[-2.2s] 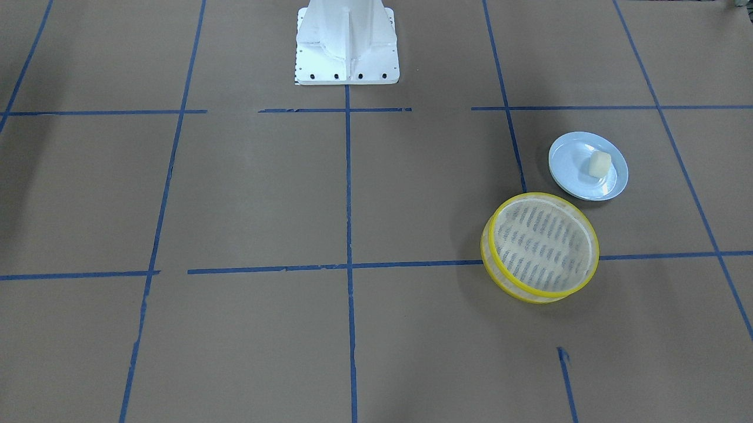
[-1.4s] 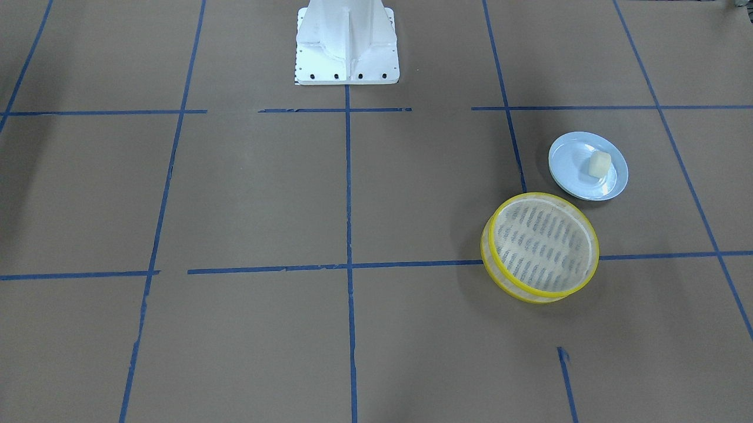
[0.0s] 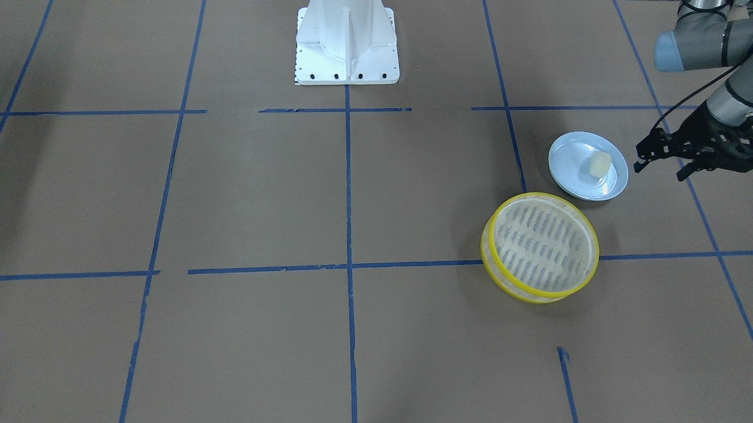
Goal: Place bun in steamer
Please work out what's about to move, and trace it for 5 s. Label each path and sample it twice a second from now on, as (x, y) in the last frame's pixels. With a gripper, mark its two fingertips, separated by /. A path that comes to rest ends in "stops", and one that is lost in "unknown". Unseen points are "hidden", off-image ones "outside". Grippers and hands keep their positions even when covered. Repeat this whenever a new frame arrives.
white bun: (599, 163) (599, 163) (599, 163) (599, 163) (599, 163) (599, 163) (599, 164) (600, 165) (599, 166) (590, 176) (577, 190)
robot's left gripper: (678, 179)/(638, 171) (631, 175)/(595, 168) (619, 168)/(585, 162) (611, 164)/(578, 158) (612, 168)/(580, 162) (612, 170)/(582, 165) (609, 170)/(583, 166) (605, 170)/(585, 167) (602, 170)/(588, 168) (594, 167)/(583, 164) (573, 176)/(563, 174)

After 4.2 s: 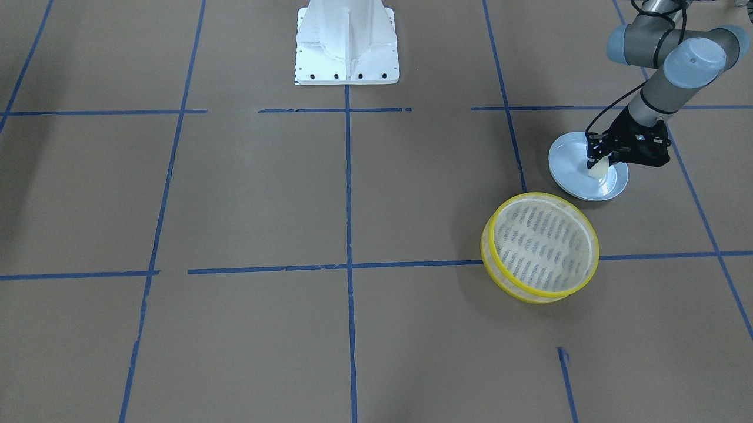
white bun: (599, 167) (585, 181) (572, 195) (559, 208) (554, 220) (549, 231) (544, 239) (542, 237) stops
robot's left gripper: (600, 170)/(587, 168) (590, 166)/(579, 163) (566, 185)/(555, 183) (558, 210)/(547, 210) (549, 233)/(538, 234) (547, 239)/(535, 240) (543, 238)/(530, 240) (545, 238)/(526, 240) (575, 237)/(535, 242) (697, 213)/(651, 211) outside

